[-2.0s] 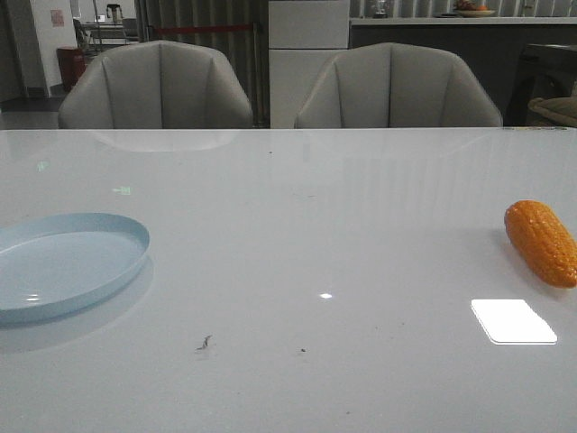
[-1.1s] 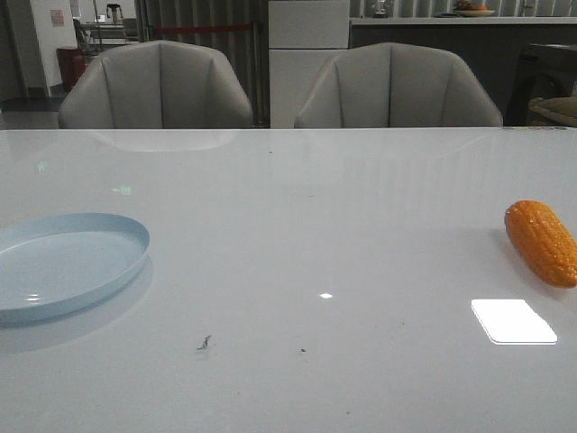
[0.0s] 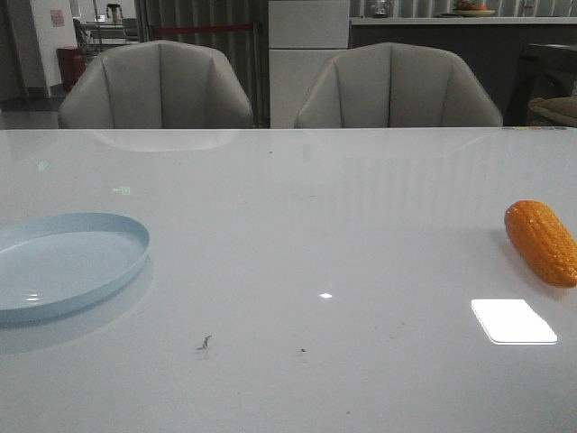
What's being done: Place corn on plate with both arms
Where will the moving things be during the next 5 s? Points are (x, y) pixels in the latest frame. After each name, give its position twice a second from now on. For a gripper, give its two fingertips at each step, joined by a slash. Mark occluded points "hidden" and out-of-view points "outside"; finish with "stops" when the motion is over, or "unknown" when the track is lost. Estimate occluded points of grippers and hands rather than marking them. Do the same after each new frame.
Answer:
light blue plate: (45, 268) (45, 268) (45, 268) (45, 268) (45, 268) (51, 262) (66, 246) (83, 226) (168, 230) (252, 233) (281, 251)
robot's left gripper: outside outside outside outside outside outside outside outside (112, 157)/(123, 154) (198, 171)/(209, 168) (190, 261)/(202, 259)

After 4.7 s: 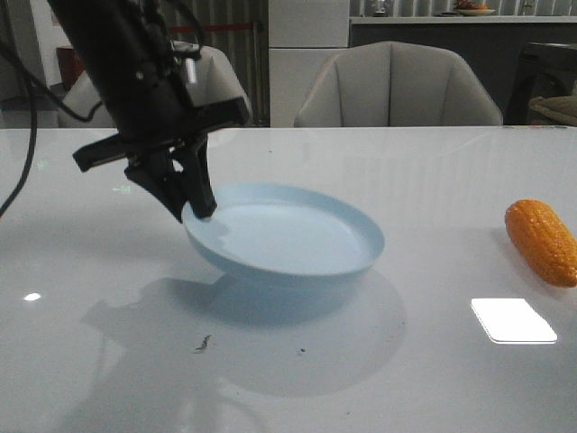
light blue plate: (283, 235) (280, 261) (279, 277) stops
orange corn cob: (543, 244) (543, 244) (543, 244) (543, 244) (543, 244) (543, 244) (543, 244) (544, 244) (545, 244) (498, 182) (431, 208)
robot's left gripper: (195, 218)/(206, 216) (183, 262)/(205, 259) (202, 161)/(227, 158) outside outside outside outside stops
robot's right gripper: outside outside outside outside outside outside (536, 177)/outside (525, 233)/outside (531, 251)/outside (473, 186)/(510, 181) (326, 199)/(356, 185)

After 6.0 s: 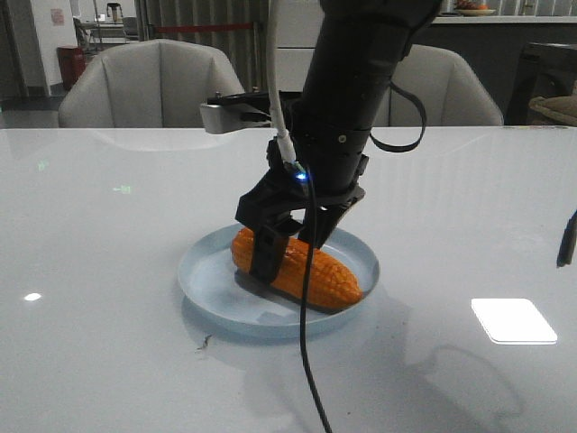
robot's right gripper: (265, 279)/(303, 254) (261, 175)/(301, 153) outside outside outside outside outside outside outside outside outside

